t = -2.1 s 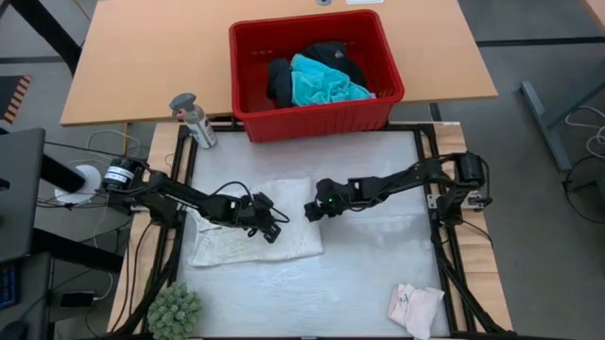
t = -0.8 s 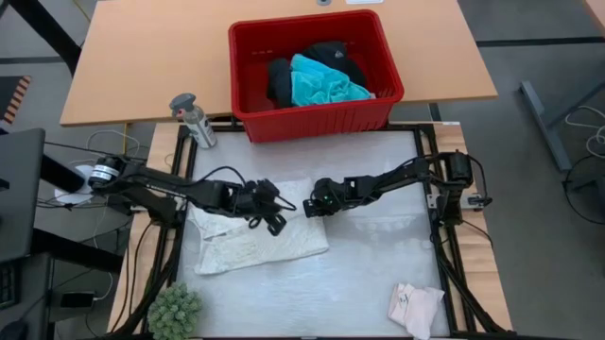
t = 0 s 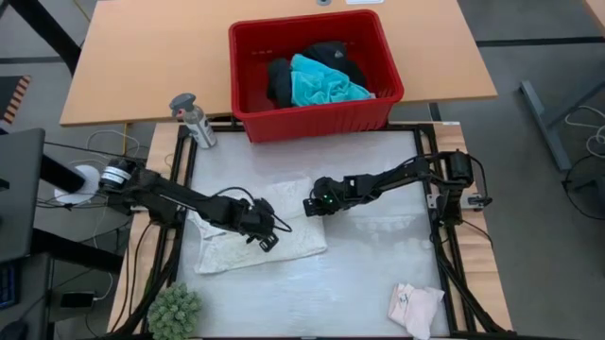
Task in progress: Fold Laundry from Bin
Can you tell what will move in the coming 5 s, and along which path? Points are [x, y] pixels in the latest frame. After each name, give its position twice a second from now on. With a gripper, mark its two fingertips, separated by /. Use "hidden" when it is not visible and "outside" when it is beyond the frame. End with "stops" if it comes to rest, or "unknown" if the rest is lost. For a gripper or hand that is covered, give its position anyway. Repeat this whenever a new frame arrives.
white garment: [258, 228] [280, 221] [301, 215] [308, 211] [299, 211] [290, 218] [287, 225] [280, 234] [270, 247] stops
robot's left gripper: [268, 226]/[270, 228] [250, 213]/[252, 215] [260, 227]/[262, 229] [270, 232]/[271, 233] [281, 236]/[283, 238] [286, 244]/[287, 245] [269, 262]/[270, 263] [237, 237]/[238, 239] [234, 224]/[236, 226] [211, 205]/[213, 207] [245, 185]/[245, 185]
robot's right gripper: [317, 211]/[318, 211] [324, 212]/[325, 212] [360, 200]/[361, 200] [343, 193]/[344, 193] [317, 187]/[318, 187] [282, 201]/[283, 201] [269, 210]/[270, 210] [265, 220]/[266, 220] [261, 256]/[263, 253] [262, 270]/[264, 261] [273, 242]/[275, 237]

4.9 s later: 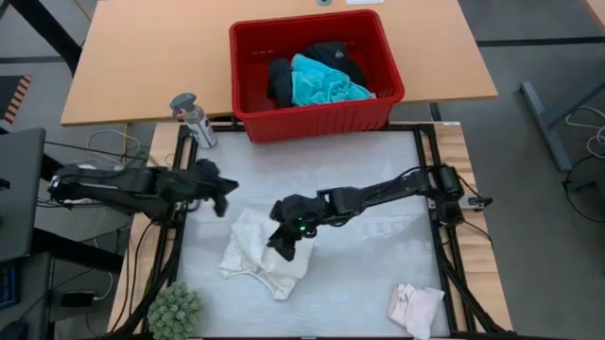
white garment: [268, 250] [268, 250] [268, 250] [268, 250] [268, 250] [268, 250] [268, 250] [268, 250] [266, 255] [264, 261] [263, 265]
robot's left gripper: [239, 184]/[240, 185] [272, 207]/[272, 207] [247, 249]/[247, 249] [237, 241]/[237, 241] [244, 234]/[244, 236] [243, 232]/[243, 238] [244, 232]/[244, 238] [244, 232]/[244, 238] [244, 228]/[245, 234] [245, 224]/[245, 229] [230, 217]/[230, 221]
robot's right gripper: [267, 248]/[269, 242] [304, 227]/[305, 224] [307, 230]/[309, 227] [296, 253]/[297, 249] [287, 282]/[288, 264] [292, 285]/[292, 267] [293, 279]/[294, 270] [293, 272]/[293, 272] [274, 288]/[274, 287] [262, 304]/[259, 294] [258, 273]/[257, 261]

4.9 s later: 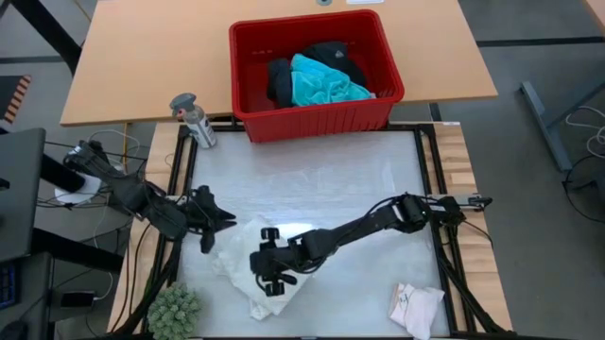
white garment: [263, 265] [266, 263] [302, 245] [304, 237] [304, 237] [304, 237] [304, 237] [304, 237] [304, 237] [304, 240] [302, 244]
robot's left gripper: [236, 218]/[237, 223] [227, 216]/[227, 217] [230, 207]/[231, 208] [238, 209]/[238, 210] [282, 216]/[283, 219] [266, 239]/[266, 239] [263, 239]/[263, 239] [268, 240]/[268, 240] [270, 239]/[270, 239] [272, 237]/[272, 237] [274, 237]/[274, 237]
robot's right gripper: [255, 274]/[255, 261] [272, 260]/[272, 254] [311, 238]/[310, 234] [310, 224]/[310, 219] [339, 239]/[341, 233] [334, 254]/[337, 248] [320, 271]/[321, 266] [320, 277]/[324, 260] [319, 278]/[322, 268] [316, 274]/[316, 274] [298, 277]/[298, 275]

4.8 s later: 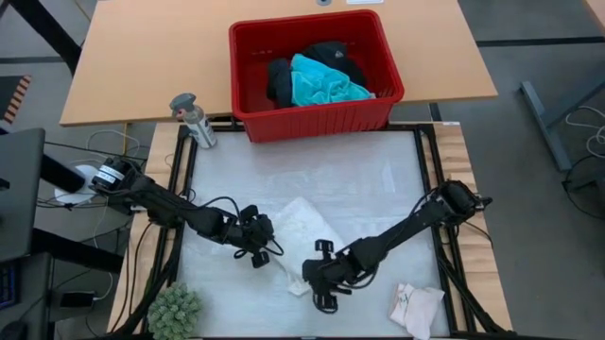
white garment: [303, 244] [301, 245] [299, 246] [299, 246] [295, 245] [288, 242] [288, 242] [290, 239] stops
robot's left gripper: [274, 237]/[274, 237] [275, 235]/[275, 235] [278, 229]/[278, 229] [289, 252]/[289, 252] [303, 272]/[303, 272] [283, 272]/[283, 272] [282, 271]/[282, 271] [288, 265]/[288, 265] [300, 259]/[300, 259] [280, 263]/[280, 263] [277, 256]/[277, 256]
robot's right gripper: [309, 278]/[309, 278] [294, 283]/[293, 280] [299, 290]/[296, 279] [335, 277]/[335, 273] [339, 270]/[339, 269] [326, 284]/[328, 273] [321, 285]/[326, 272] [331, 259]/[333, 257] [352, 253]/[354, 248] [315, 242]/[317, 240] [304, 227]/[305, 226]

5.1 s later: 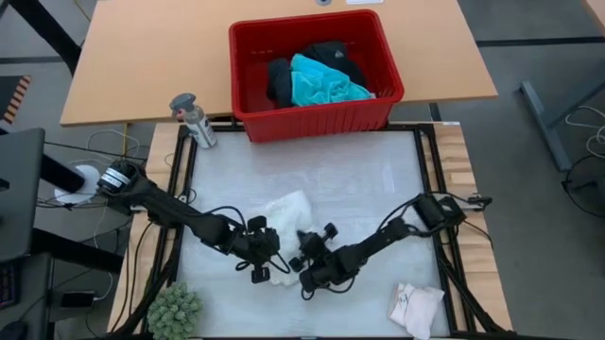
white garment: [287, 236] [287, 238] [291, 240] [315, 254] [320, 259] stops
folded pale pink garment: [415, 309] [415, 309] [415, 309] [415, 309] [415, 309] [414, 309] [414, 310] [406, 307] [373, 296] [336, 274] [311, 253]
robot's left gripper: [278, 253]/[278, 253] [281, 246]/[281, 246] [277, 247]/[277, 247] [300, 263]/[300, 263] [325, 251]/[325, 251] [324, 261]/[324, 262] [324, 257]/[324, 263] [321, 264]/[320, 270] [310, 237]/[307, 244] [275, 202]/[275, 210] [269, 205]/[269, 213]
robot's right gripper: [298, 234]/[299, 232] [296, 237]/[298, 234] [312, 243]/[314, 240] [398, 298]/[400, 292] [427, 311]/[435, 295] [424, 300]/[429, 284] [411, 299]/[414, 284] [405, 301]/[406, 294] [382, 295]/[383, 294] [331, 260]/[332, 259] [310, 260]/[311, 259]

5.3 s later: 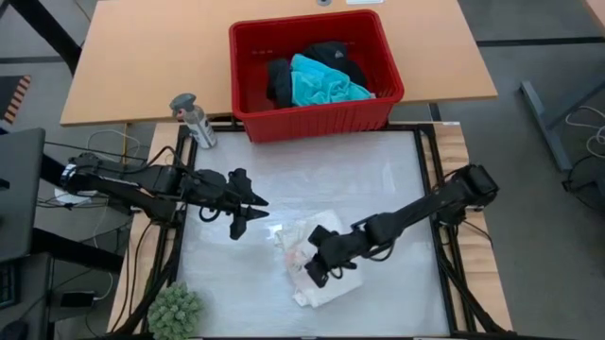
folded pale pink garment: [310, 255] [314, 250] [316, 248] [317, 248] [317, 247] [317, 244] [315, 243] stops
robot's left gripper: [268, 205]/[269, 213] [267, 204]/[268, 212] [266, 205]/[267, 213] [266, 205]/[267, 214] [280, 209]/[280, 218] [300, 224]/[299, 233] [305, 243]/[306, 251] [302, 242]/[303, 250] [302, 241]/[302, 248] [304, 238]/[304, 246] [307, 258]/[307, 259]
robot's right gripper: [305, 267]/[306, 266] [316, 248]/[317, 247] [317, 240]/[328, 234] [316, 238]/[321, 234] [311, 234]/[312, 234] [319, 233]/[319, 233] [316, 234]/[316, 234] [309, 242]/[309, 241] [311, 252]/[311, 251] [311, 245]/[312, 244] [321, 233]/[321, 232]

